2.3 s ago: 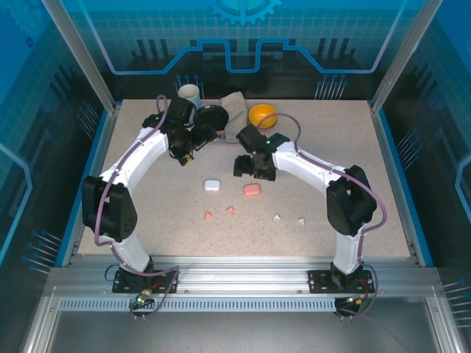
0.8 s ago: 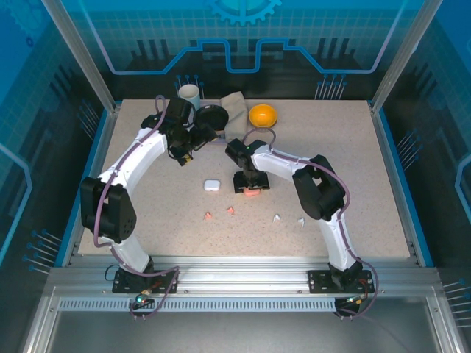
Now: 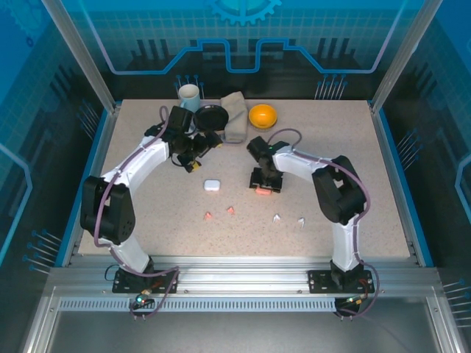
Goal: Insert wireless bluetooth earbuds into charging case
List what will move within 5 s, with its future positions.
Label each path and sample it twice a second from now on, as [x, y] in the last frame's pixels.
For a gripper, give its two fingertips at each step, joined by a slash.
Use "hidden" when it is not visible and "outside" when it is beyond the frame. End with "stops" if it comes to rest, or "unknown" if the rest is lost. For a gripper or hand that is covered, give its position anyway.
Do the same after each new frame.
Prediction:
pink charging case: [263, 190] [269, 181] [267, 177] [268, 173] [268, 173] [268, 172] [268, 172] [268, 171] [266, 169] [263, 166] [259, 162]
robot's left gripper: [199, 161]/[219, 146] [228, 175]/[246, 164] [251, 175]/[264, 169] [257, 177]/[267, 173] [261, 175]/[270, 171] [263, 174]/[270, 170] [263, 172]/[269, 169] [264, 170]/[267, 169] [264, 169]/[267, 168] [256, 161]/[259, 160] [253, 158]/[256, 158]
robot's right gripper: [258, 185]/[272, 188] [266, 173]/[277, 182] [264, 169]/[273, 179] [264, 164]/[272, 175] [266, 164]/[274, 176] [266, 163]/[273, 175] [264, 163]/[270, 175] [264, 163]/[270, 175] [263, 159]/[272, 177] [281, 144]/[293, 158] [264, 155]/[275, 160]

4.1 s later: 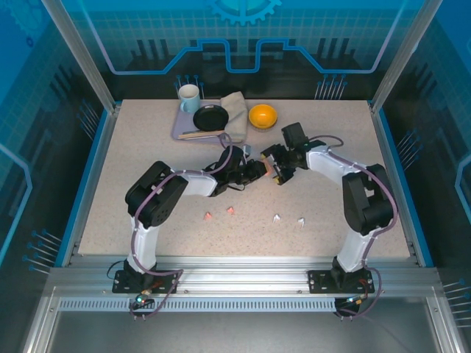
pink charging case: [266, 168] [262, 165] [258, 161] [256, 159] [257, 156] [257, 156] [257, 156] [257, 156] [255, 151] [253, 152] [249, 162]
robot's left gripper: [264, 168]/[267, 167] [254, 157]/[257, 156] [253, 160]/[256, 159] [252, 161]/[255, 161] [253, 157]/[255, 157] [254, 158]/[256, 157] [254, 157]/[257, 157] [255, 158]/[257, 158] [250, 157]/[261, 156] [232, 138]/[247, 142] [230, 160]/[242, 163]
robot's right gripper: [266, 156]/[275, 175] [278, 148]/[291, 159] [261, 155]/[272, 159] [265, 157]/[274, 160] [274, 162]/[282, 166] [268, 159]/[273, 162] [264, 159]/[267, 161] [262, 158]/[263, 159] [265, 156]/[265, 156] [261, 152]/[261, 152] [257, 160]/[257, 160]

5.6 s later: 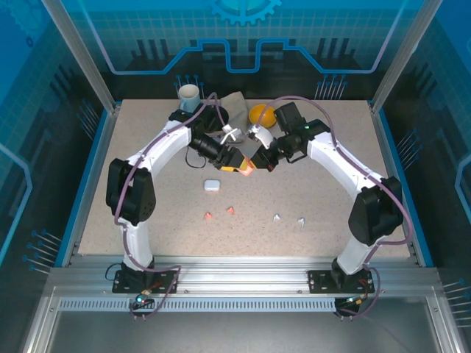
pink charging case: [247, 166] [245, 167] [245, 168] [238, 162] [220, 154] [199, 149] [181, 143] [165, 136] [158, 135] [171, 138] [172, 139]
robot's left gripper: [240, 170]/[246, 170] [242, 172]/[246, 172] [244, 172]/[246, 172] [238, 173]/[240, 173] [215, 151]/[219, 153] [199, 150]/[203, 152] [177, 142]/[183, 144] [163, 136]/[169, 137] [157, 135]/[163, 135] [178, 139]/[184, 141] [170, 138]/[176, 139]
robot's right gripper: [252, 161]/[252, 161] [251, 162]/[251, 162] [251, 162]/[251, 162] [263, 147]/[272, 143] [258, 173]/[271, 173] [242, 197]/[258, 193] [224, 194]/[240, 195] [210, 207]/[225, 210] [208, 203]/[222, 210] [242, 188]/[255, 197] [211, 201]/[224, 209]

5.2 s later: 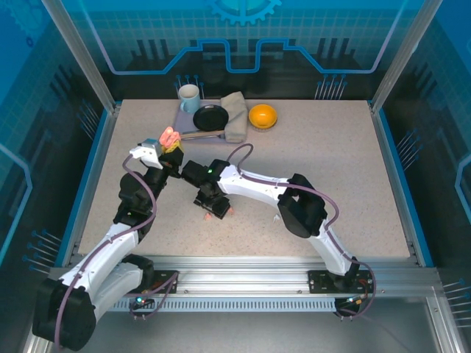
pink charging case: [170, 138] [169, 138] [169, 138] [169, 138] [169, 138] [169, 138] [172, 139] [179, 141] [193, 144] [231, 152] [242, 143]
robot's left gripper: [169, 138]/[175, 139] [168, 138]/[174, 138] [168, 138]/[174, 138] [168, 137]/[173, 138] [168, 138]/[173, 139] [168, 138]/[174, 139] [169, 139]/[175, 140] [170, 137]/[176, 139] [194, 145]/[199, 147] [232, 151]/[236, 155] [243, 141]/[247, 146]
robot's right gripper: [205, 203]/[217, 212] [203, 207]/[214, 216] [203, 209]/[213, 218] [204, 210]/[212, 216] [204, 210]/[212, 216] [205, 211]/[212, 216] [208, 210]/[213, 213] [218, 198]/[222, 201] [256, 156]/[261, 159] [258, 129]/[264, 130] [255, 128]/[260, 129]

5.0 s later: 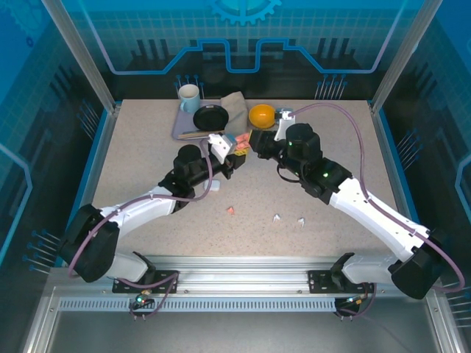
pink charging case: [242, 143] [244, 129] [244, 128] [245, 128] [246, 129] [247, 129] [247, 130] [248, 131] [249, 132] [248, 134] [240, 134]
robot's left gripper: [243, 141]/[247, 146] [243, 130]/[248, 134] [243, 128]/[248, 131] [244, 129]/[249, 132] [246, 129]/[250, 133] [246, 131]/[251, 135] [246, 132]/[251, 135] [247, 132]/[252, 135] [248, 134]/[253, 137] [249, 134]/[253, 137] [241, 136]/[246, 140]
robot's right gripper: [255, 128]/[260, 129] [250, 130]/[255, 131] [253, 127]/[258, 128] [248, 128]/[253, 129] [247, 127]/[251, 128] [248, 126]/[251, 128] [245, 128]/[249, 129] [245, 129]/[250, 130] [246, 130]/[254, 131] [249, 127]/[259, 130] [276, 131]/[287, 137]

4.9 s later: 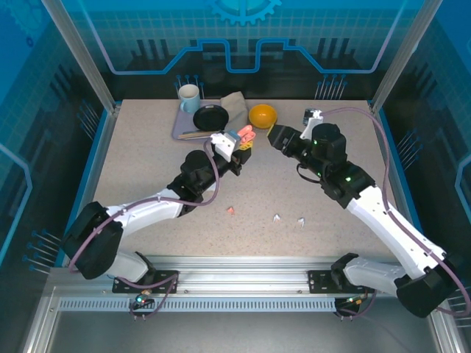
pink charging case: [246, 135] [217, 132] [198, 135] [195, 137] [194, 138] [195, 138] [201, 140] [209, 142] [219, 144] [235, 142] [235, 142]
pink earbud: [251, 135] [223, 131] [204, 133] [201, 135] [200, 135] [201, 136] [207, 139] [215, 142] [225, 144] [240, 142] hidden
robot's left gripper: [245, 135]/[249, 139] [213, 130]/[219, 133] [195, 135]/[201, 138] [192, 136]/[198, 139] [193, 137]/[198, 140] [193, 137]/[199, 140] [195, 138]/[200, 140] [200, 140]/[205, 143] [221, 143]/[225, 147] [236, 141]/[240, 145] [236, 140]/[240, 144]
robot's right gripper: [275, 125]/[285, 130] [252, 178]/[266, 180] [222, 204]/[233, 199] [225, 211]/[235, 205] [225, 210]/[234, 204] [227, 208]/[234, 205] [235, 205]/[240, 203] [242, 183]/[248, 181] [255, 129]/[263, 128] [246, 117]/[253, 115] [242, 127]/[249, 124]

